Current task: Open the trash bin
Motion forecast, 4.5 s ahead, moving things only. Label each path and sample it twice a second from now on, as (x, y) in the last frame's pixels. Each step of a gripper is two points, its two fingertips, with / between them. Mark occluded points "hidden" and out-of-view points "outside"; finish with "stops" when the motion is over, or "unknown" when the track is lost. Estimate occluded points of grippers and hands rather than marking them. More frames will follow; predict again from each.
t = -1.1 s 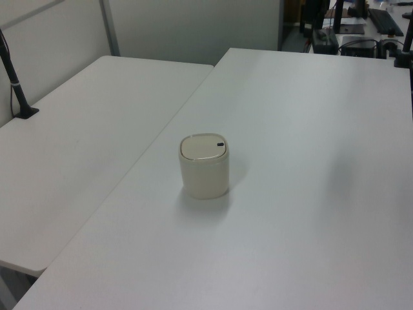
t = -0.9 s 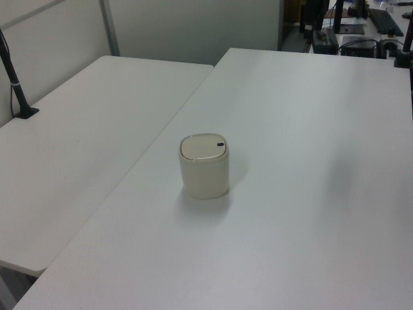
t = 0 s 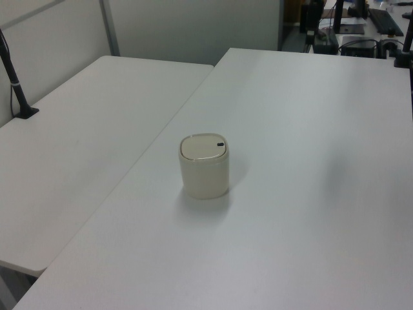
cream trash bin lid: (203, 147) (203, 147) (203, 147) (203, 147) (203, 147) (202, 147) (192, 137) (185, 134) stops
gripper: (316, 35)/(311, 45) (293, 61)/(292, 63) (249, 93)/(249, 93) (224, 124)/(224, 124) (218, 142)/(218, 142) (217, 142)/(217, 142) (227, 103)/(226, 104) (263, 73)/(243, 77) (308, 42)/(286, 49) (320, 34)/(309, 44)

